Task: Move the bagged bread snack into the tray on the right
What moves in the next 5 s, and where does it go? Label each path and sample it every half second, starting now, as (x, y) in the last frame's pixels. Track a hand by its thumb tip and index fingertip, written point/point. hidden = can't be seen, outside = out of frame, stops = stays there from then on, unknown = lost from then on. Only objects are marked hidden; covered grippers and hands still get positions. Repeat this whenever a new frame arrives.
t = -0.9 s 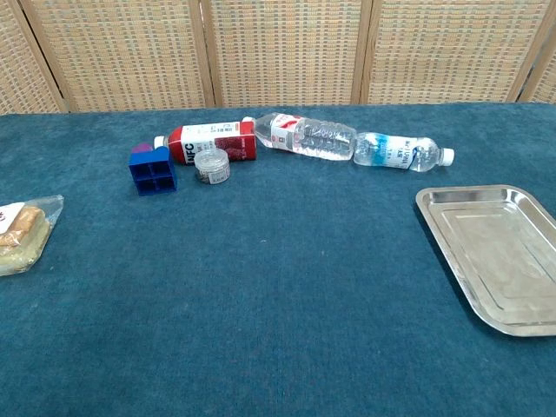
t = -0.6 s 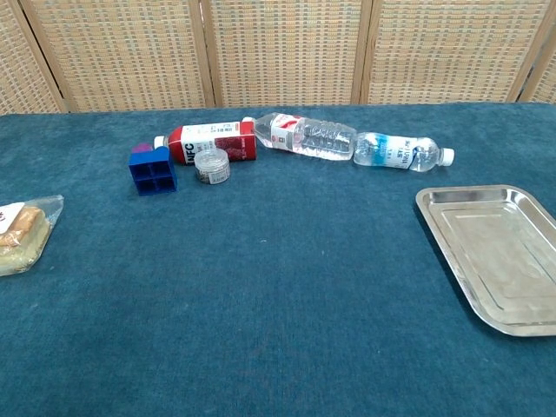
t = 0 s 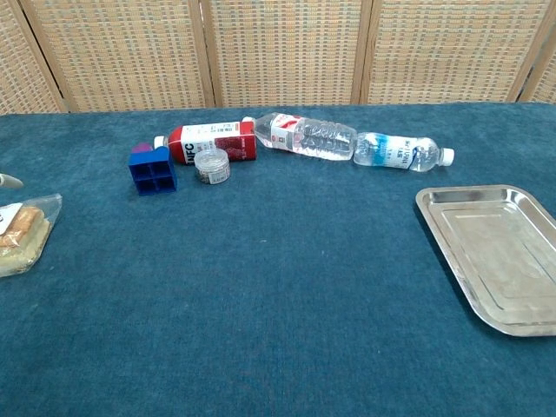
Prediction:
bagged bread snack: (16, 236) (30, 219) (198, 231) (258, 256) (281, 266) (281, 266) (281, 266) (293, 271) (386, 226) (504, 200) (493, 232)
left robot hand: (0, 248)/(20, 184) (17, 243)/(46, 183) (174, 254)/(218, 183) (202, 235)/(261, 146) (118, 172)/(169, 65) outside outside outside outside outside outside
right robot hand: outside outside outside outside outside (415, 310)/(290, 255) (372, 304)/(254, 258) (331, 293)/(250, 262) (411, 241)/(348, 218) (535, 207)/(467, 189) (526, 223)/(413, 199)

